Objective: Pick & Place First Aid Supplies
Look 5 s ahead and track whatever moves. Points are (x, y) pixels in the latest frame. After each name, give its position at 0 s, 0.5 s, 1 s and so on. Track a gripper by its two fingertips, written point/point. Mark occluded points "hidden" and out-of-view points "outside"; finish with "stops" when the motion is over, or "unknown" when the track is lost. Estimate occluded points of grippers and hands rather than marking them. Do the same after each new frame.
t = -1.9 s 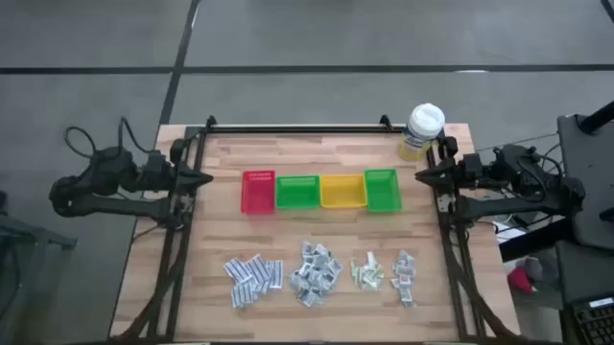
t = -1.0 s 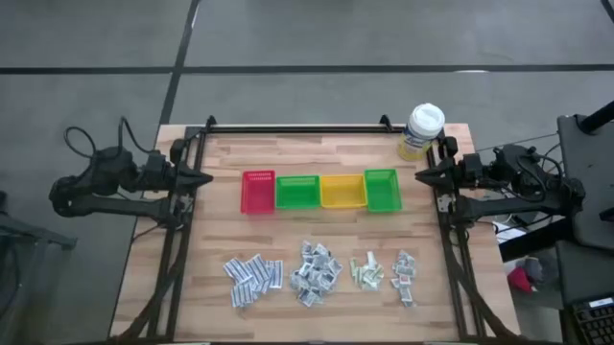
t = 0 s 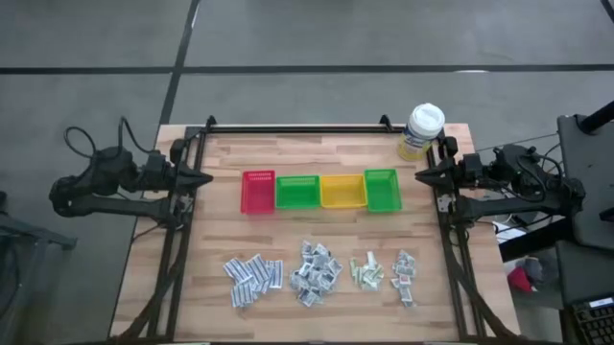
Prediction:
robot's left gripper: (218, 178)/(218, 178) (218, 178)/(218, 178) (218, 178)/(218, 178) (217, 176)/(217, 176) (220, 178)/(220, 178) (228, 191)/(228, 191) (234, 204)/(234, 204) (228, 203)/(228, 203) (233, 207)/(233, 207) stops
robot's right gripper: (414, 178)/(414, 176) (414, 178)/(414, 176) (414, 178)/(414, 176) (412, 184)/(411, 182) (405, 189)/(404, 188) (400, 195)/(400, 194) (410, 194)/(410, 192) (401, 194)/(401, 193) (394, 199)/(394, 197) (384, 200)/(384, 198) (364, 208)/(364, 206)

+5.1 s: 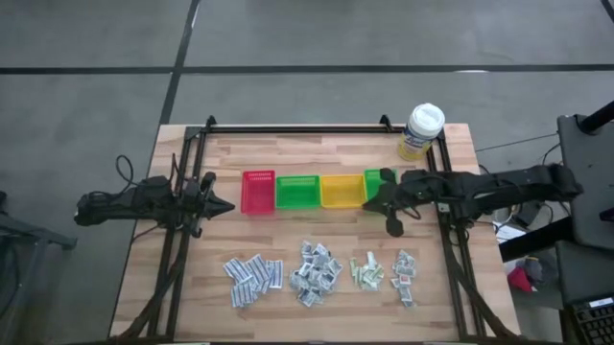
robot's right gripper: (362, 209)/(362, 208) (354, 228)/(354, 227) (340, 249)/(339, 247) (342, 257)/(342, 255) (342, 265)/(341, 257) (339, 265)/(340, 257) (337, 268)/(338, 260) stops

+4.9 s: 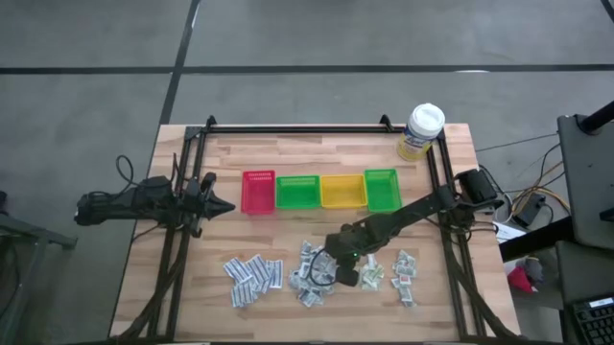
small gray-white packet: (335, 266) (335, 266) (335, 266) (335, 266) (337, 264) (338, 248) hidden hidden hidden hidden (381, 186)
robot's right gripper: (337, 265)/(337, 265) (336, 269)/(337, 263) (336, 273)/(337, 266) (337, 269)/(338, 267) (343, 266)/(343, 266) (339, 261)/(339, 261) (359, 197)/(359, 197) (390, 177)/(390, 177) (395, 174)/(395, 174) (391, 173)/(391, 173) (387, 182)/(387, 182)

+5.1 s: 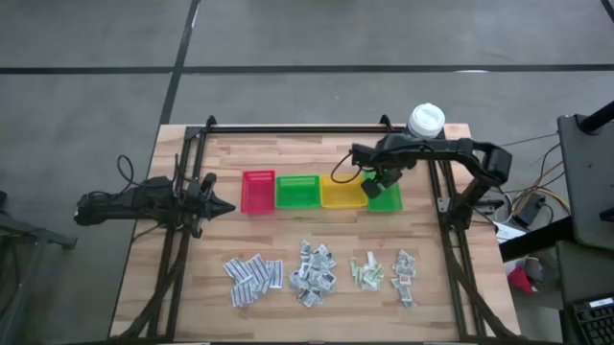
robot's right gripper: (387, 183)/(387, 183) (385, 185)/(386, 185) (385, 186)/(385, 186) (383, 187)/(385, 184) (374, 194)/(376, 192) (366, 212)/(366, 210) (347, 241)/(347, 238) (338, 253)/(337, 250) (329, 258)/(328, 254) (323, 263)/(322, 256) (323, 265)/(321, 256)

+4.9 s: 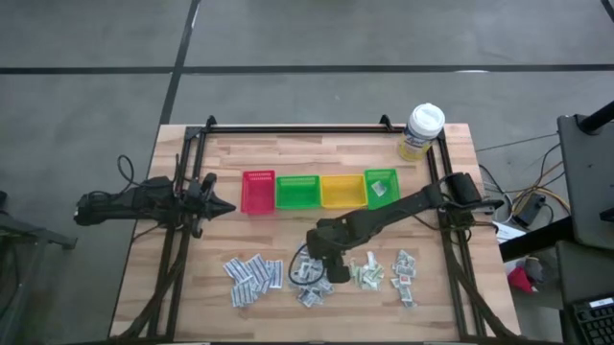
robot's right gripper: (323, 265)/(322, 256) (322, 261)/(321, 251) (322, 262)/(321, 254) (321, 263)/(319, 254) (321, 261)/(320, 252) (321, 261)/(319, 253) (320, 259)/(319, 255) (319, 256)/(319, 256) (317, 255)/(317, 255) (324, 244)/(324, 244) (353, 207)/(353, 207)

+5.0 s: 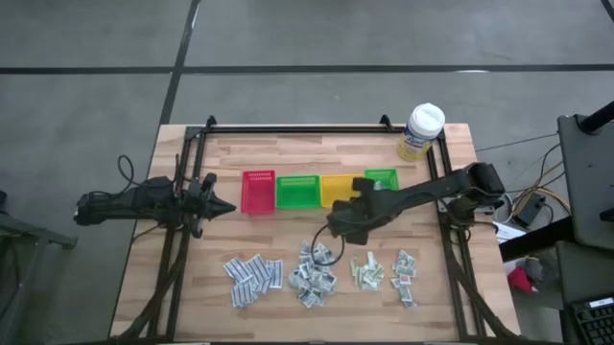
robot's right gripper: (353, 207)/(353, 207) (382, 189)/(382, 189) (391, 175)/(391, 175) (387, 172)/(387, 172) (385, 181)/(385, 181) (384, 185)/(384, 185) (383, 185)/(383, 184) (380, 185)/(383, 181) (370, 182)/(373, 179) (357, 215)/(358, 211) (343, 238)/(344, 233)

